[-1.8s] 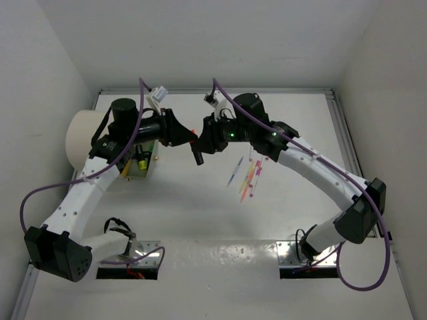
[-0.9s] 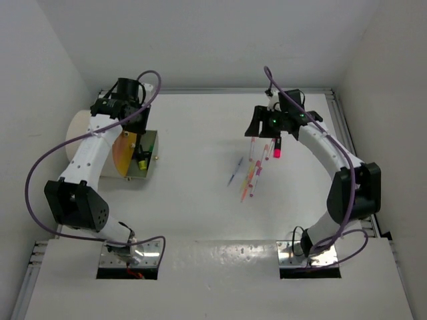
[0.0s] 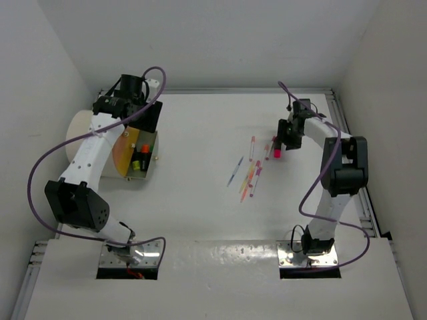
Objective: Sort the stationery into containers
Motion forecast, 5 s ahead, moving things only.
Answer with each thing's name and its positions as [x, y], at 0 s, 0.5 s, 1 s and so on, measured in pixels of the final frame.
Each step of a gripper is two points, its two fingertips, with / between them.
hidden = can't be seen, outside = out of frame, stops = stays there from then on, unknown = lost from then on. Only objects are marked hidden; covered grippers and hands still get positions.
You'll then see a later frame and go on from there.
pink-capped black highlighter: [278, 147] [282, 146] [269, 129] [235, 122] [198, 130] [180, 125] [151, 136] [146, 157] [147, 162] stops
robot's left gripper: [141, 124]/[155, 128] [142, 123]/[157, 128] [146, 119]/[162, 124] [171, 107]/[184, 112] [188, 120]/[198, 123] [183, 112]/[186, 113] [148, 127]/[152, 128] [139, 132]/[147, 135] [136, 110]/[148, 114] [77, 100]/[99, 103] [49, 112]/[71, 110]
robot's right gripper: [276, 147]/[285, 149] [278, 149]/[287, 149] [280, 148]/[284, 148] [229, 128]/[233, 127] [195, 136]/[198, 134] [188, 136]/[196, 131] [206, 144]/[214, 141] [208, 144]/[217, 142] [210, 145]/[217, 143] [195, 149]/[199, 149] [177, 154]/[180, 155]

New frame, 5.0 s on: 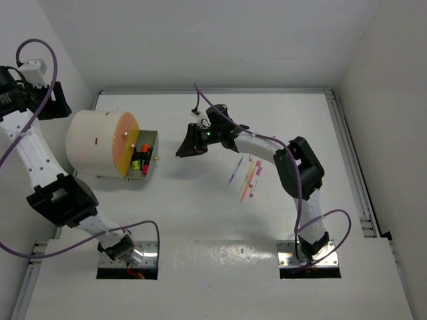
orange-capped black highlighter: [143, 157] [143, 157] [143, 157] [139, 157] [134, 157] hidden hidden hidden hidden hidden hidden
pink-capped black highlighter: [147, 162] [147, 162] [147, 162] [142, 162] [135, 161] [132, 161] hidden hidden hidden hidden hidden
grey-green drawer: [141, 155] [141, 155] [141, 155] [137, 155] [131, 155] [128, 155] stops
robot's left gripper: [49, 112]/[71, 110] [63, 126]/[81, 124] [66, 128]/[83, 127] [68, 128]/[85, 127] [69, 127]/[85, 128] [70, 127]/[87, 128] [70, 127]/[86, 128] [70, 127]/[86, 128] [57, 126]/[75, 125] [81, 100]/[103, 109] [104, 118]/[123, 129]
robot's right gripper: [177, 154]/[180, 155] [171, 159]/[172, 160] [158, 158]/[158, 159] [152, 158]/[152, 159] [142, 157]/[143, 157] [139, 153]/[140, 153] [139, 153]/[140, 154] [136, 154]/[139, 155] [148, 145]/[152, 148] [147, 139]/[151, 142] [137, 141]/[142, 145]

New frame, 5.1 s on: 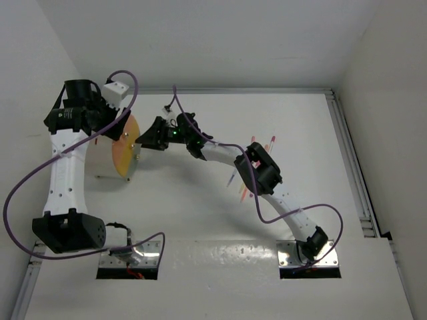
yellow drawer: [121, 147] [120, 147] [120, 147] [120, 147] [124, 147] [132, 147] [136, 147] stops
robot's left gripper: [102, 121]/[122, 131] [99, 127]/[119, 137] [99, 128]/[119, 137] [98, 128]/[118, 136] [98, 128]/[118, 136] [98, 127]/[118, 135] [98, 126]/[119, 134] [95, 97]/[117, 105] [142, 96]/[161, 107] [176, 124]/[191, 135] [173, 114]/[189, 125]
robot's right gripper: [136, 141]/[141, 145] [133, 140]/[137, 143] [129, 146]/[133, 149] [131, 148]/[132, 149] [136, 148]/[137, 149] [150, 147]/[151, 148] [153, 147]/[159, 152] [169, 141]/[176, 147] [233, 137]/[238, 139] [276, 142]/[281, 144] [275, 139]/[280, 140]

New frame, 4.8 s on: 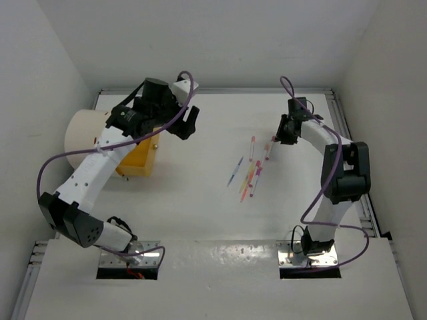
white marker with dark pink cap: [270, 148] [270, 148] [271, 150] [271, 151] [256, 121] [216, 119] [185, 120] [156, 120] [136, 135] [133, 145] [133, 147]
robot's left gripper: [179, 118]/[195, 129] [164, 111]/[182, 122] [158, 115]/[176, 126] [156, 114]/[175, 125] [170, 120]/[186, 129] [196, 123]/[207, 129] [201, 123]/[207, 126] [168, 114]/[170, 115] [133, 135]/[136, 135] [121, 131]/[138, 135] [123, 125]/[141, 128]
robot's right gripper: [276, 141]/[281, 142] [271, 143]/[277, 144] [270, 143]/[273, 143] [273, 145]/[274, 145] [257, 113]/[258, 114] [211, 110]/[212, 110] [196, 115]/[197, 115] [216, 111]/[225, 116] [251, 148]/[262, 151] [261, 162]/[269, 165] [249, 144]/[255, 144]

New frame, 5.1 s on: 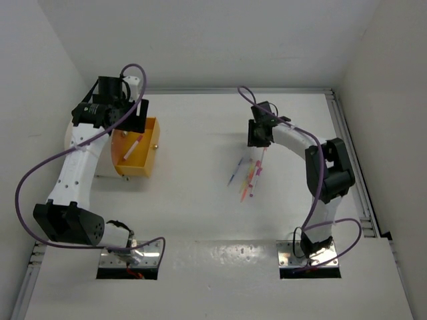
white marker with light pink cap: [252, 149] [252, 149] [250, 149] [236, 141] [199, 126] [185, 133] [173, 131] [143, 110] [136, 137] [133, 150] [133, 150]
robot's left gripper: [123, 123]/[143, 127] [123, 121]/[145, 125] [123, 121]/[145, 125] [136, 115]/[156, 121] [162, 105]/[171, 109] [173, 113]/[180, 115] [176, 114]/[177, 115] [145, 95]/[148, 96] [135, 123]/[145, 125] [137, 115]/[152, 120] [143, 110]/[158, 116]
robot's right gripper: [250, 145]/[257, 145] [249, 146]/[255, 146] [250, 147]/[253, 147] [236, 132]/[236, 132] [198, 125]/[198, 125] [183, 130]/[183, 130] [171, 131]/[179, 126] [225, 125]/[240, 126] [256, 156]/[269, 158] [262, 160]/[270, 162] [263, 155]/[270, 155]

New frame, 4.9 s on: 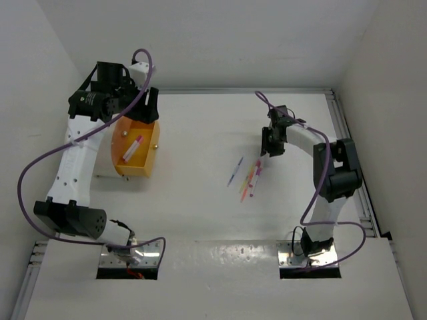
white marker with peach cap: [263, 157] [263, 157] [266, 158] [247, 122] [209, 130] [198, 136] [196, 137] [192, 138] [160, 130] [133, 135] [130, 146]
robot's left gripper: [143, 110]/[158, 116] [141, 110]/[157, 117] [139, 110]/[155, 117] [155, 106]/[173, 118] [178, 115]/[187, 121] [185, 113]/[190, 115] [188, 117]/[191, 119] [190, 118]/[190, 118] [165, 99]/[167, 100] [135, 119]/[137, 120] [127, 114]/[144, 118]
robot's right gripper: [263, 155]/[269, 156] [264, 154]/[270, 154] [266, 153]/[266, 153] [249, 115]/[249, 116] [200, 123]/[200, 123] [195, 128]/[195, 127] [192, 130]/[192, 130] [188, 130]/[188, 130] [211, 120]/[221, 119] [242, 140]/[251, 141] [258, 164]/[264, 165]

